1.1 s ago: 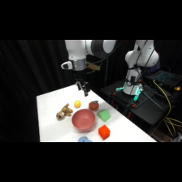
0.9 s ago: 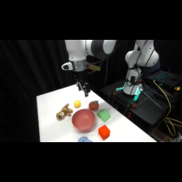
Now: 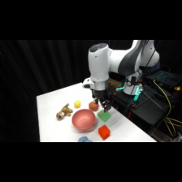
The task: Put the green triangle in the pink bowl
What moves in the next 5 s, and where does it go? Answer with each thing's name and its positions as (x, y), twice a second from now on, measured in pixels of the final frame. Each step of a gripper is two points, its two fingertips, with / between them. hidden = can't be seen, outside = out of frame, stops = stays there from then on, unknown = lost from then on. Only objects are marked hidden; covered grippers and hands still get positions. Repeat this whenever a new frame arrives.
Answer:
green triangular block: (104, 115) (104, 115) (104, 115) (104, 115) (104, 117) (103, 118) (103, 116) (100, 109) (92, 107) (87, 109) (87, 111)
gripper: (97, 104)/(106, 112) (104, 105)/(112, 112) (104, 107)/(111, 114) (103, 110)/(110, 116) (103, 113)/(107, 118) (102, 115)/(104, 118) (103, 114)/(105, 117) (99, 104)/(102, 107) (90, 102)/(93, 105) (86, 106)/(89, 108) (86, 106)/(89, 109)

